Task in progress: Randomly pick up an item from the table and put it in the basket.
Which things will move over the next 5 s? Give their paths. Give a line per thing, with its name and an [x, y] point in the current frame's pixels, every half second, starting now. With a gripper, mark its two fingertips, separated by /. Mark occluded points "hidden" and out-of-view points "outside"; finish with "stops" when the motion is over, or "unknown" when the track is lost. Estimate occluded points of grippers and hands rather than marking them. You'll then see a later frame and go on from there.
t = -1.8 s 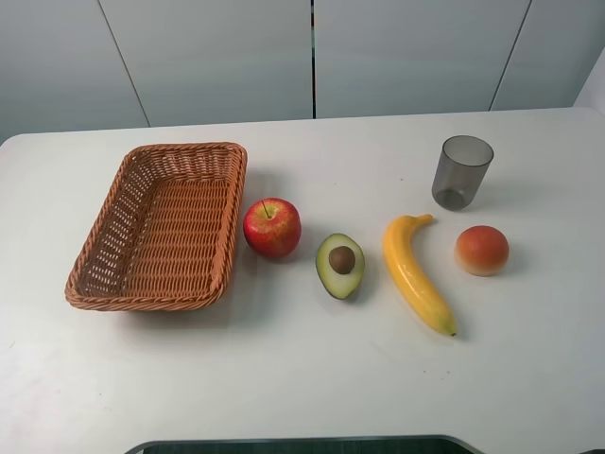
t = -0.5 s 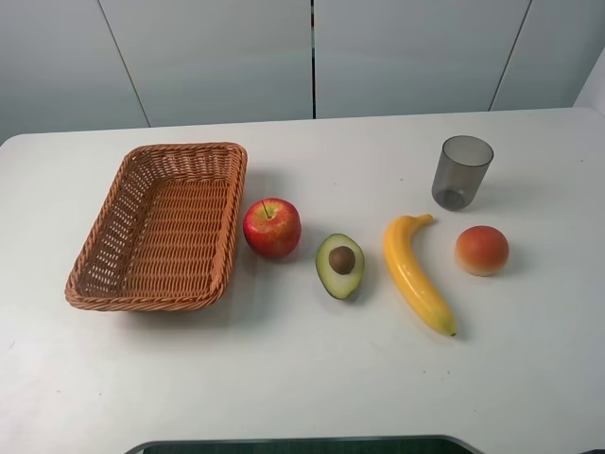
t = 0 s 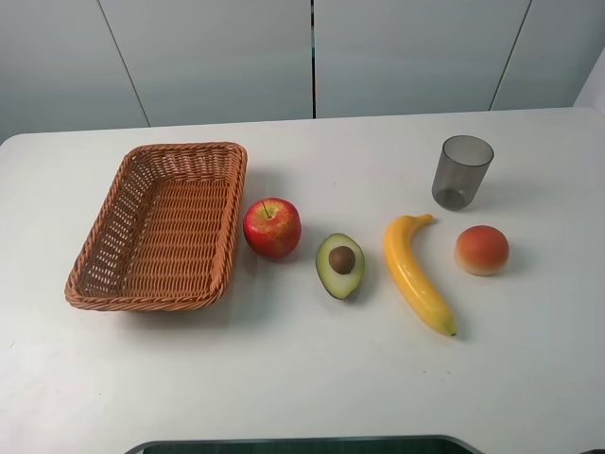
black robot gripper: outside [455, 203]/[544, 183] [390, 219]/[475, 208] [325, 235]/[407, 234] [302, 246]/[380, 247] [298, 254]/[374, 254] [306, 264]/[379, 263] [305, 266]/[377, 265] [303, 268]/[374, 267] [308, 272]/[373, 271] [319, 274]/[367, 272]

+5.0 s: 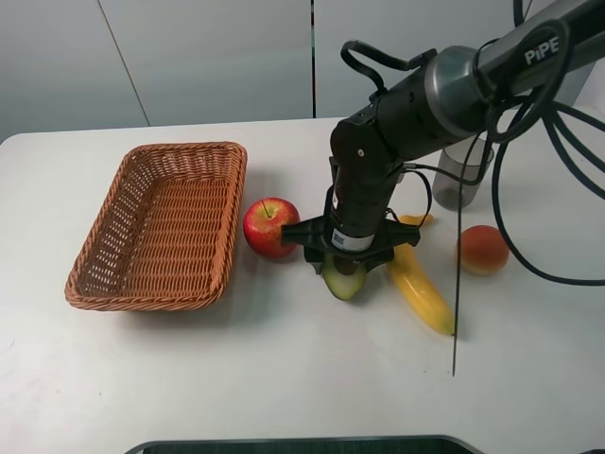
halved avocado with pit: [344, 269] [344, 269] [344, 228] [260, 195] [181, 185] [146, 214] [152, 234] [164, 251] [168, 260] [165, 262] [163, 264]
black robot gripper: [319, 274]/[367, 272] [319, 274]/[367, 272] [317, 237]/[368, 231] [231, 205]/[286, 195] [150, 197]/[209, 183] [116, 226]/[174, 209] [115, 246]/[185, 221] [119, 250]/[197, 215] [225, 229]/[302, 199] [385, 198]/[460, 179] [532, 168]/[603, 161]

